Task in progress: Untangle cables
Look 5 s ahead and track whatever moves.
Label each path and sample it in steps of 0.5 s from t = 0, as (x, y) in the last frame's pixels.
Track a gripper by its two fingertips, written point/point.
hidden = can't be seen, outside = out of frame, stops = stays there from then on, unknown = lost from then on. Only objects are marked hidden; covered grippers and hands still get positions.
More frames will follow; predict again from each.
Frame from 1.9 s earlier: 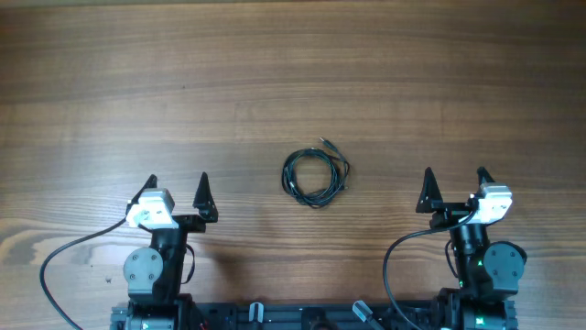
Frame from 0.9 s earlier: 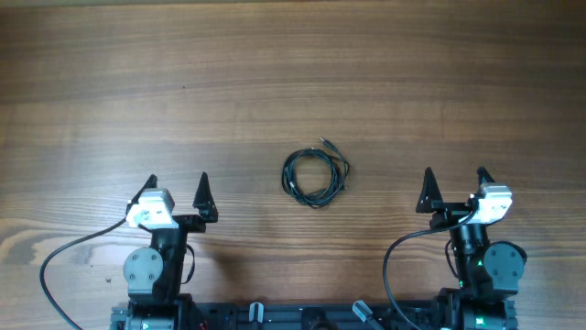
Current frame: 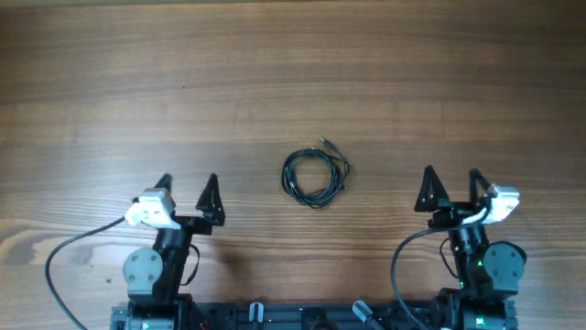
thick black USB cable: (315, 175) (315, 175) (315, 175) (315, 175) (315, 175) (315, 175) (315, 175) (315, 176) (315, 176) (315, 178) (314, 159)
robot's left gripper: (172, 175)/(215, 176) (198, 172)/(236, 180) (218, 165)/(255, 172) (217, 185)/(248, 184) (251, 172)/(280, 170) (271, 162)/(296, 164) (268, 172)/(294, 173) (268, 176)/(293, 176) (267, 176)/(293, 176) (267, 176)/(293, 177) (265, 175)/(287, 175)
robot's right gripper: (428, 167)/(468, 170) (402, 191)/(433, 182) (389, 208)/(418, 207) (377, 218)/(407, 212) (337, 212)/(364, 189) (319, 182)/(357, 178) (325, 184)/(352, 187) (329, 177)/(348, 180) (333, 180)/(345, 182) (338, 181)/(339, 181) (326, 159)/(326, 159)

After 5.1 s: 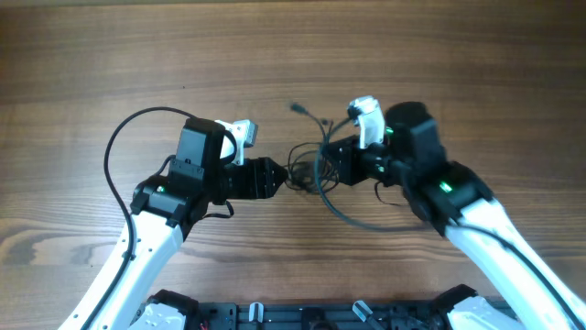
thick black USB cable: (314, 154) (313, 158) (326, 181) (329, 194) (324, 194) (322, 194) (311, 192) (297, 175) (289, 161) (299, 191) (305, 198)
long thin black cable: (312, 169) (313, 188) (314, 178) (311, 177) (306, 181) (305, 181) (302, 181) (296, 169) (293, 163) (292, 191) (295, 198)
short thin black cable: (309, 174) (309, 199) (308, 195) (304, 190) (298, 187) (298, 187) (294, 186) (290, 174) (287, 167) (285, 196) (287, 204)
robot's left gripper: (264, 174)/(287, 174) (265, 175)/(289, 175) (272, 181)/(307, 188) (261, 172)/(295, 177) (261, 166)/(297, 172) (261, 162)/(297, 169) (223, 143)/(254, 133) (210, 154)/(241, 139) (212, 160)/(242, 146) (211, 165)/(242, 150) (214, 161)/(244, 147)
robot's right gripper: (323, 148)/(323, 148) (323, 140)/(323, 140) (331, 114)/(343, 108) (352, 170)/(396, 179) (327, 207)/(361, 196) (309, 199)/(335, 179) (303, 195)/(326, 176) (293, 173)/(293, 173) (276, 92)/(277, 91) (315, 134)/(357, 120) (318, 198)/(358, 182)

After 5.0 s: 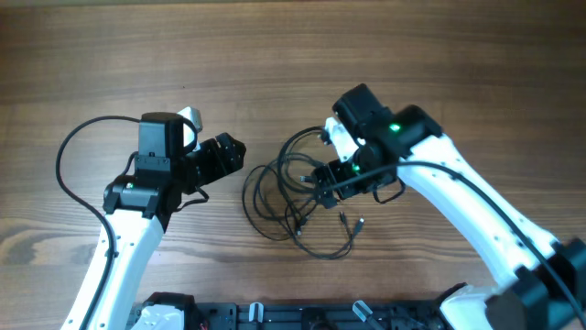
thick black USB cable: (305, 198) (305, 198) (305, 198) (309, 179) (331, 131) (377, 78) (480, 105) (551, 124) (559, 142) (559, 149) (559, 148)
long thin black cable: (295, 198) (295, 198) (295, 198) (302, 183) (317, 161) (328, 159) (336, 168) (338, 174) stops
short thin black cable: (287, 204) (287, 204) (287, 204) (293, 192) (300, 176) (294, 173) (292, 176) stops
robot's left gripper: (214, 161)/(244, 147) (214, 161)/(244, 148) (213, 161)/(244, 148) (213, 162)/(244, 149) (223, 167)/(253, 154) (246, 174)/(276, 165) (259, 179)/(290, 176) (258, 181)/(290, 178) (256, 189)/(289, 185) stops
robot's right gripper: (318, 198)/(358, 182) (285, 168)/(319, 151) (288, 170)/(309, 159) (304, 155)/(304, 155) (330, 33)/(330, 33) outside outside outside outside outside (583, 121)/outside

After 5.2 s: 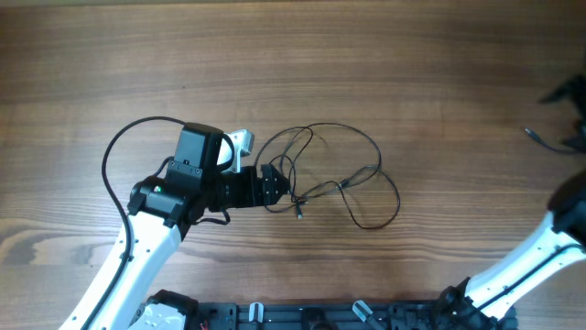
long thin black cable: (338, 174) (338, 174) (338, 174) (338, 174) (338, 174) (338, 174) (339, 162) (351, 104) (373, 69) (382, 136) (388, 143)
short thin black cable: (292, 179) (292, 179) (292, 179) (292, 179) (292, 179) (292, 179) (294, 171) (311, 126) (319, 102) (331, 153) (329, 186)
robot's left gripper: (255, 188)/(289, 185) (244, 179)/(279, 176) (190, 152)/(224, 137) (187, 155)/(220, 139) (188, 161)/(221, 145) (188, 163)/(221, 146) (188, 164)/(222, 147) (193, 164)/(226, 148) (207, 167)/(240, 153) (271, 163)/(299, 178) (316, 147)/(338, 178)
robot's right gripper: (538, 101)/(563, 139) (384, 102)/(420, 103) (320, 134)/(354, 119) (266, 147)/(309, 149) (274, 143)/(309, 152) (285, 154)/(312, 163) (309, 148)/(309, 148) (319, 47)/(319, 47) outside outside outside

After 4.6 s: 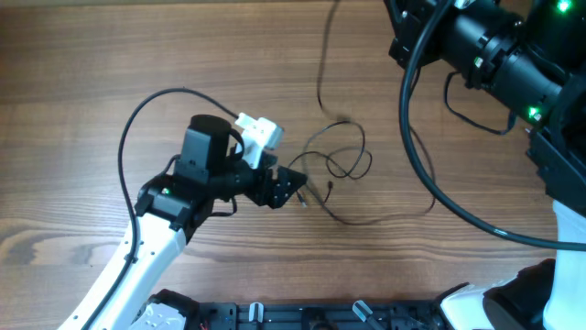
long thin black cable: (382, 149) (389, 142) (397, 138) (399, 139) (404, 155) (425, 173) (439, 164) (453, 174) (467, 182) (472, 190) (472, 190)
short thin black cable: (335, 162) (328, 191) (324, 210) (317, 204) (280, 185) (231, 167) (236, 168) (240, 169) stops
robot's left gripper: (280, 159)/(306, 179) (319, 150)/(339, 178) (325, 175)/(346, 198) (336, 192)/(336, 192) (240, 140)/(240, 140) (197, 151)/(197, 151) (208, 155)/(208, 155) (221, 157)/(221, 157) (233, 159)/(233, 159) stops
robot's right gripper: outside outside outside (410, 13)/(411, 13) (510, 32)/(511, 32) (562, 29)/(562, 29) (566, 34)/(568, 34) outside outside (529, 82)/(558, 119) (507, 100)/(543, 133)

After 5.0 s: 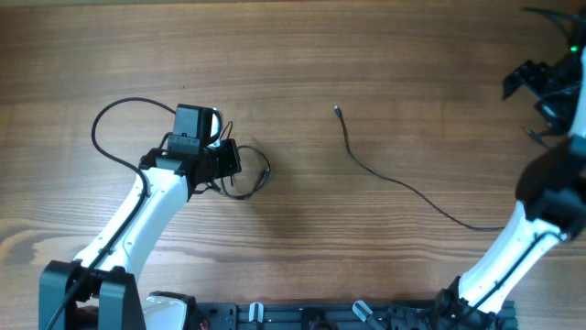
long thin black cable: (472, 190) (472, 190) (472, 190) (472, 190) (472, 190) (472, 190) (469, 181) (498, 177) (535, 174) (572, 171) (552, 182)
robot's right gripper: (507, 100)/(543, 133) (545, 132)/(576, 179) (518, 183)/(531, 230) (565, 208)/(564, 256) (565, 205)/(566, 250) (548, 213)/(550, 234) (534, 203)/(534, 204) outside outside outside outside

